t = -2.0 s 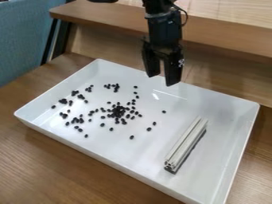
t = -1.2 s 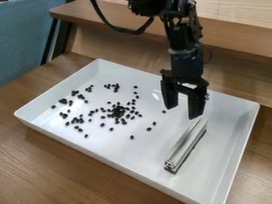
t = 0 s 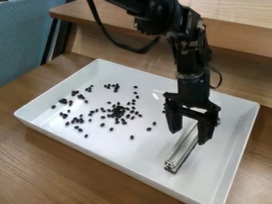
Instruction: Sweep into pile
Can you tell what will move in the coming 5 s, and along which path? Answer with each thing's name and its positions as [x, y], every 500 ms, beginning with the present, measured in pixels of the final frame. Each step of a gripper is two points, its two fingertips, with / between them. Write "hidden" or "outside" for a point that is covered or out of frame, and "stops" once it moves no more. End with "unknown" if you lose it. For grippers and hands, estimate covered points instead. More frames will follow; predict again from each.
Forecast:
silver aluminum bar: [186, 145] [185, 145] [181, 143] [164, 135] [147, 126] [131, 115] [113, 107] [88, 103] [82, 100] [92, 101] [122, 109]
black beans: [105, 109] [105, 109] [105, 109] [105, 109] [103, 108] [99, 107] [91, 104] [81, 101] [78, 101] stops
black robot gripper: [176, 132]/[204, 143] [178, 141]/[200, 152] [173, 142]/[189, 152] [157, 134]/[169, 144] [140, 124]/[152, 133] [125, 113]/[136, 121] [107, 106]/[118, 114] [83, 100]/[94, 108] [78, 98]/[86, 106] [88, 99]/[96, 108] [117, 106]/[126, 115]

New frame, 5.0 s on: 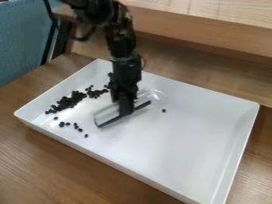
silver aluminum bar: [122, 109] [124, 118] [120, 129] [104, 125] [86, 117] [109, 122] [120, 124] [113, 124] [85, 117] [80, 109] [81, 106]
black robot gripper: [117, 106]/[126, 115] [118, 115]/[127, 125] [114, 126]/[124, 137] [100, 122]/[109, 133] [82, 115]/[90, 125] [104, 118]/[114, 128] [115, 121]/[125, 132] [108, 120]/[118, 131] [82, 114]/[90, 124] [77, 107]/[84, 117] [76, 102]/[88, 115]

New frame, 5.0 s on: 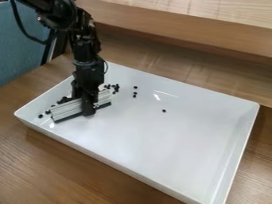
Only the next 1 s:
silver aluminum bar: [81, 106] [83, 109] [85, 111]
black robot gripper: [76, 102]/[88, 115] [82, 95]/[96, 108] [88, 87]/[104, 101]

